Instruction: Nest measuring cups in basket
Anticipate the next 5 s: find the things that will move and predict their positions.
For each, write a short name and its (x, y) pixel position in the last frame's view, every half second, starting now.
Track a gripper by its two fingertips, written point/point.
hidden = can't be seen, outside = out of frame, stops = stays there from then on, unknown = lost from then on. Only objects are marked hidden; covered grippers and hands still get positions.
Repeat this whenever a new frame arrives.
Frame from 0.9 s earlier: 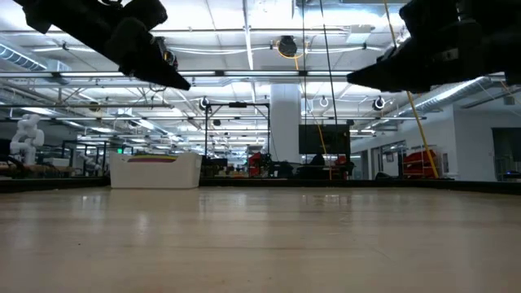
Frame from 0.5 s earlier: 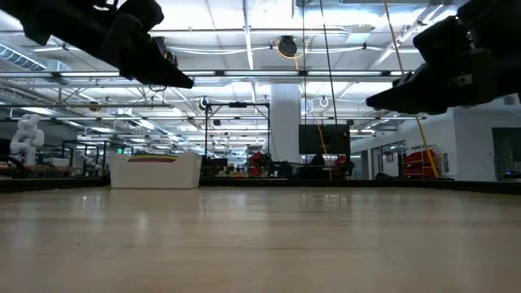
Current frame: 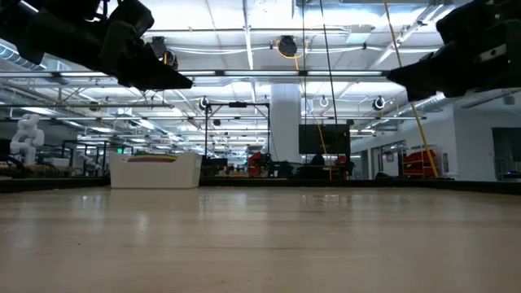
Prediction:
robot's left gripper: (193, 84)/(193, 84) (193, 84)/(193, 83) (191, 78)/(191, 77) (189, 67)/(189, 66) (189, 68)/(189, 66) (181, 69)/(181, 68) (153, 88)/(152, 88) (137, 82)/(135, 81) (121, 54)/(119, 52) (117, 59)/(116, 58) (120, 63)/(119, 62)
robot's right gripper: (390, 79)/(390, 79) (406, 41)/(406, 41) (410, 49)/(410, 49) (410, 58)/(410, 58) (404, 81)/(404, 81) stops

